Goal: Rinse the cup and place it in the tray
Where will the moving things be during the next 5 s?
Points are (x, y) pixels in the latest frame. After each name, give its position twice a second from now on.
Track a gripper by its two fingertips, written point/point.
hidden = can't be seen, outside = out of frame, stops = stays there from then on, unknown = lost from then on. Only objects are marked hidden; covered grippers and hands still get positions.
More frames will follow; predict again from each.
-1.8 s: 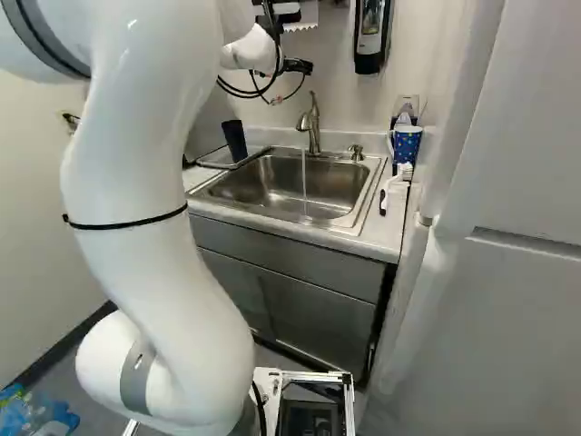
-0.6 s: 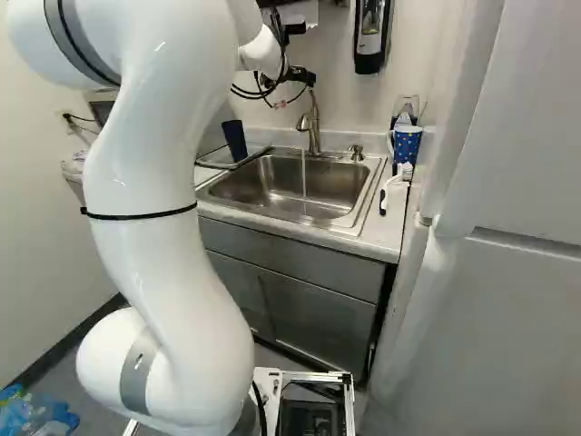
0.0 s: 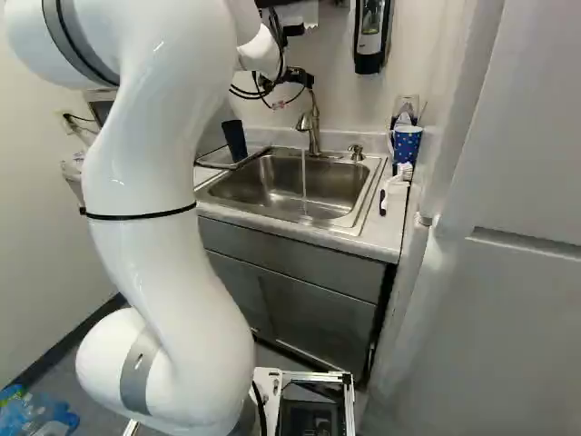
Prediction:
black robot gripper: (274, 82)/(311, 85) (272, 86)/(310, 90) (270, 94)/(309, 95) (270, 96)/(308, 96) (272, 90)/(312, 89) (277, 87)/(319, 85) (278, 87)/(323, 85) (275, 96)/(322, 96) (272, 119)/(320, 119) (270, 131)/(317, 133) (269, 137)/(316, 140)

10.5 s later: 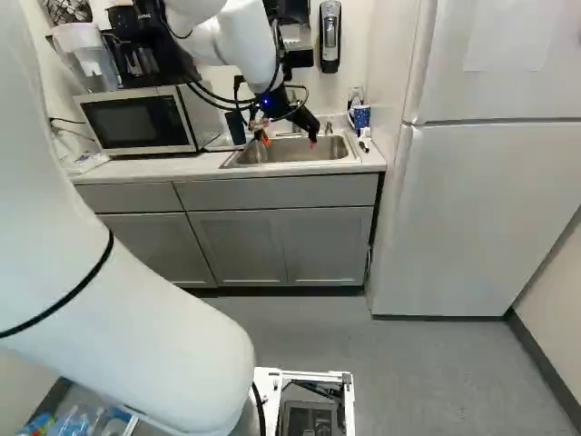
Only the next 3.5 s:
black robot gripper: (267, 145)/(311, 148) (264, 152)/(310, 156) (261, 162)/(307, 166) (257, 173)/(302, 177) (252, 184)/(298, 188) (247, 193)/(294, 197) (243, 200)/(291, 203) (240, 204)/(288, 207)

